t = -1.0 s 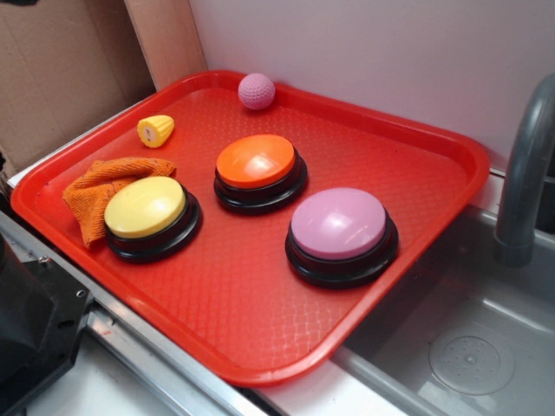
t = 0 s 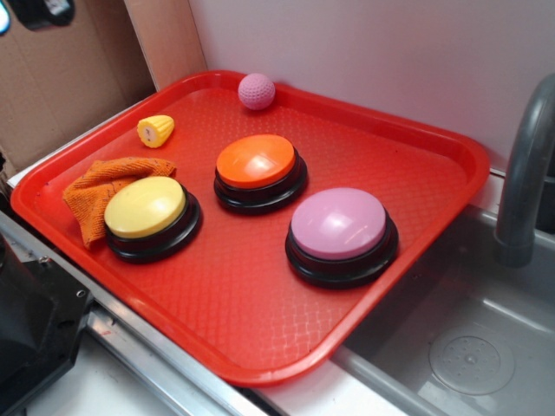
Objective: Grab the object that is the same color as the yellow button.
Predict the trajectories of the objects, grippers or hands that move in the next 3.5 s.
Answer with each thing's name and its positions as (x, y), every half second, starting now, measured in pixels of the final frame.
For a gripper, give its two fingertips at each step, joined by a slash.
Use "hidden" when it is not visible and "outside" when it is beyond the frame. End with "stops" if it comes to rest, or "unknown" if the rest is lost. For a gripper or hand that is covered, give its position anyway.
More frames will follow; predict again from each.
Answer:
yellow toy corn piece: (155, 131) (155, 131) (155, 131) (155, 131) (155, 131) (157, 125) (128, 97) (102, 63)
robot's right gripper: (16, 41)/(67, 34) (59, 79)/(116, 70) (93, 94)/(147, 85) (124, 119)/(174, 109) (137, 138)/(185, 128) (150, 145)/(188, 138) (120, 112)/(160, 103) (94, 79)/(134, 74)

